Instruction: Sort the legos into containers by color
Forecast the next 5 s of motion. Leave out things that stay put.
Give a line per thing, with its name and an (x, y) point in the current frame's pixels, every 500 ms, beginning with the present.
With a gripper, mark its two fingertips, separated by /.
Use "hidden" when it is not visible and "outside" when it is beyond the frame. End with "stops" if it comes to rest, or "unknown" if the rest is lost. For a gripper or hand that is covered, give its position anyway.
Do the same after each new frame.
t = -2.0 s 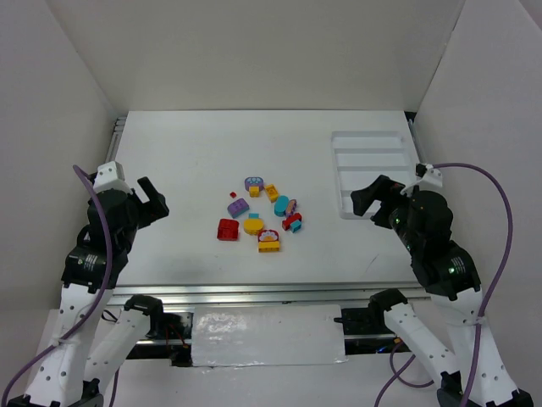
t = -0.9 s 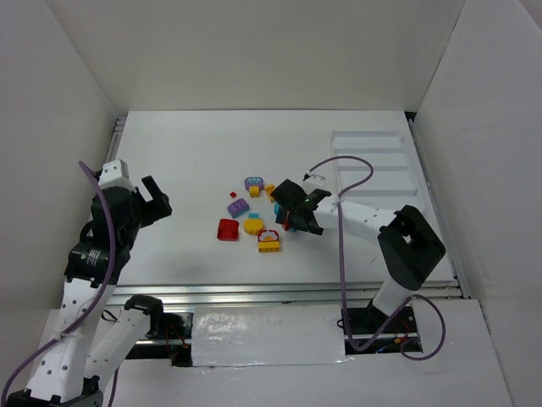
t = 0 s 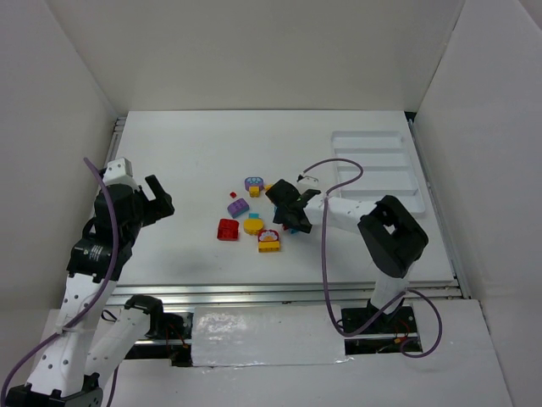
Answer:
red rectangular brick: (290, 222) (291, 222) hidden hidden (261, 236) (263, 232) (257, 233) (253, 245) (252, 251) (247, 246) (232, 223)
small teal brick: (295, 227) (295, 227) hidden hidden hidden hidden (264, 235) (263, 248) (262, 254) (271, 244) (307, 203)
robot's left gripper: (138, 206)/(169, 195) (138, 206)/(169, 195) (159, 202)/(188, 195) (239, 221)/(258, 220) (249, 237)/(267, 235) (264, 239)/(271, 238) (257, 234)/(265, 235) (257, 240)/(261, 248) (257, 245)/(258, 255) (257, 244)/(258, 254) (236, 222)/(243, 231)
robot's right gripper: (284, 219)/(303, 225) (284, 220)/(303, 225) (283, 224)/(302, 221) (256, 250)/(272, 234) (253, 249)/(269, 232) (253, 248)/(269, 231) (256, 250)/(278, 226) (272, 248)/(284, 224) (259, 258)/(261, 240) (261, 252)/(263, 243) (295, 211)/(302, 209)

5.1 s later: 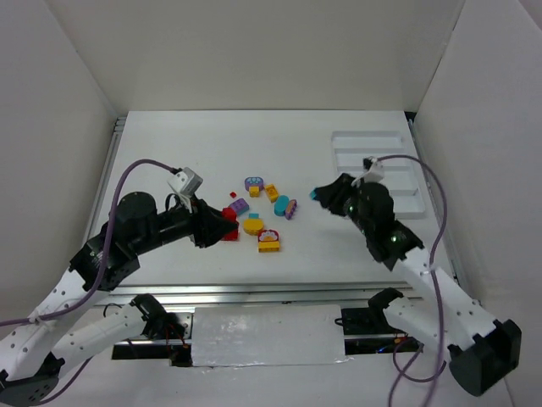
red rectangular brick: (229, 218) (220, 229) (222, 232) (230, 241) (240, 259) (246, 247) (258, 222) (327, 188) (359, 179) (360, 174) (357, 180)
small teal brick: (315, 194) hidden (371, 204) (370, 208) (370, 208) (370, 208) (370, 208) hidden (370, 208) stops
robot's left gripper: (229, 216)/(238, 224) (215, 223)/(226, 229) (217, 224)/(228, 230) (239, 236)/(246, 245) (246, 253)/(246, 265) (245, 253)/(245, 265) (237, 236)/(247, 259) (163, 216)/(195, 213) stops
robot's right gripper: (318, 188)/(326, 191) (374, 186)/(381, 193) (367, 185)/(385, 202) (286, 201)/(299, 198) (259, 254)/(259, 238) (241, 257)/(241, 246) (239, 241)/(243, 233) (345, 175)/(354, 181) (365, 167)/(372, 174) (360, 162)/(374, 176) (305, 152)/(330, 163)

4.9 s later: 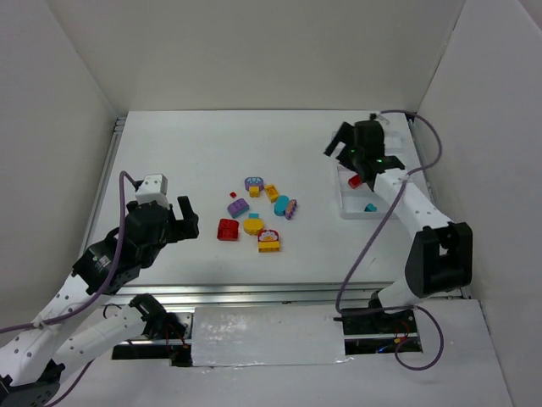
red curved brick: (228, 231) (228, 231) (228, 231) (228, 231) hidden hidden hidden (386, 174) hidden (373, 179) (373, 179)
robot's left gripper: (165, 218)/(197, 215) (165, 218)/(197, 215) (136, 224)/(168, 211) (137, 223)/(169, 211) (138, 222)/(170, 211) (139, 222)/(171, 210) (139, 222)/(171, 210) (139, 222)/(171, 211) (141, 220)/(173, 210) (149, 220)/(182, 211) (140, 221)/(172, 209)
robot's right gripper: (329, 148)/(353, 163) (269, 196)/(297, 201) (219, 212)/(248, 211) (214, 229)/(242, 228) (218, 235)/(241, 233) (215, 235)/(237, 233) (339, 160)/(358, 170) (379, 168)/(395, 180) (371, 160)/(393, 176) (262, 194)/(291, 195) (207, 215)/(235, 213)

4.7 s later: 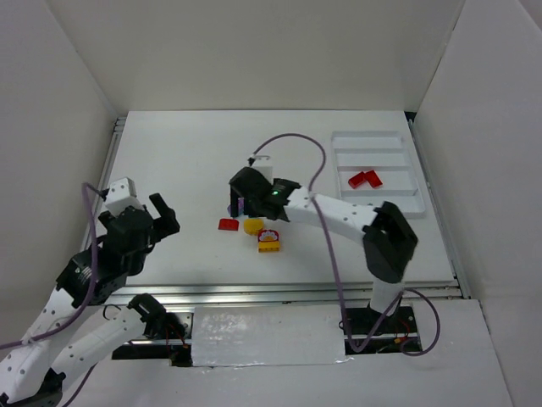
red flat brick: (228, 225) (228, 225) (228, 225) (227, 226) (253, 216) (348, 173) (393, 173) (393, 176) (391, 179) stops
robot's right gripper: (237, 208)/(266, 207) (211, 217)/(239, 215) (215, 224)/(241, 221) (218, 225)/(237, 223) (213, 213)/(235, 210) (355, 164)/(373, 172) (392, 165)/(407, 177) (390, 165)/(408, 179) (352, 150)/(377, 163) (273, 190)/(300, 195) (272, 200)/(298, 205)

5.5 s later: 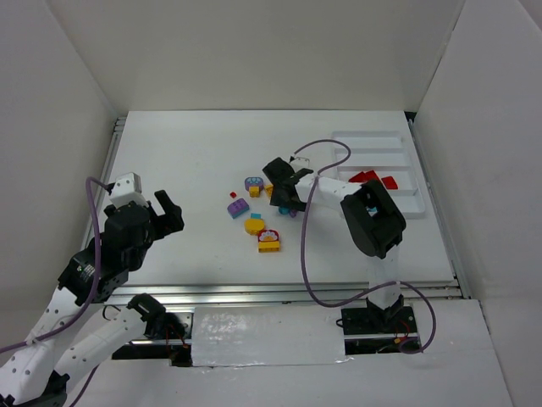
teal oval brick: (285, 204) (275, 215) (265, 226) hidden hidden (266, 238) (263, 248) (258, 252) (250, 241) (227, 220) (219, 230)
purple brick with brown decoration: (293, 208) (285, 214) (276, 221) (273, 223) (274, 223) (276, 231) (275, 244) (274, 247) (298, 216) (334, 161) (363, 149)
robot's left gripper: (148, 216)/(180, 207) (177, 212)/(206, 206) (239, 213)/(258, 209) (258, 226)/(272, 223) (266, 226)/(273, 224) (264, 228)/(270, 231) (264, 244)/(264, 253) (264, 245)/(264, 255) (252, 232)/(256, 241) (223, 210)/(234, 215) (213, 220)/(225, 225)
robot's right gripper: (281, 203)/(300, 207) (274, 211)/(295, 207) (258, 234)/(277, 221) (257, 232)/(276, 219) (252, 234)/(277, 216) (284, 239)/(302, 216) (271, 250)/(277, 230) (269, 257)/(268, 247) (290, 220)/(294, 213) (335, 152)/(344, 157) (364, 140)/(372, 146)

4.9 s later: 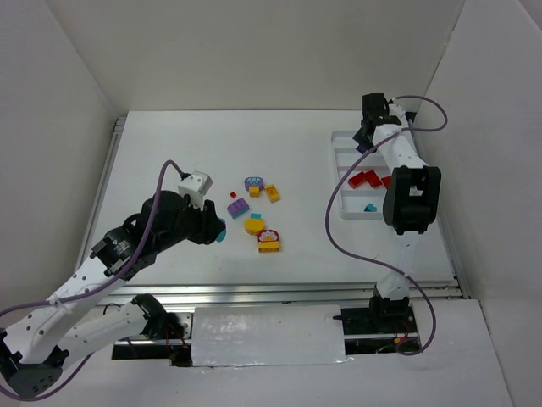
teal oval brick: (219, 230) (221, 229) (258, 221) (333, 195) (359, 195) (359, 199) (361, 202) hidden hidden hidden (362, 202)
purple brick with brown decoration: (363, 147) (364, 159) stops
robot's left gripper: (213, 220)/(225, 225) (214, 221)/(226, 225) (246, 214)/(257, 218) (336, 179)/(345, 184) (361, 184)/(369, 190) (355, 182)/(369, 190) (336, 173)/(359, 183) (164, 160)/(194, 146) (140, 219)/(173, 211) (145, 216)/(178, 209) (146, 216)/(179, 209)
robot's right gripper: (362, 142)/(370, 148) (367, 140)/(378, 149) (366, 138)/(388, 158) (378, 160)/(401, 179) (376, 175)/(399, 190) (378, 177)/(402, 192) (377, 178)/(401, 191) (309, 191)/(335, 200) (241, 197)/(269, 201) (245, 210)/(265, 213) (251, 214)/(261, 215)

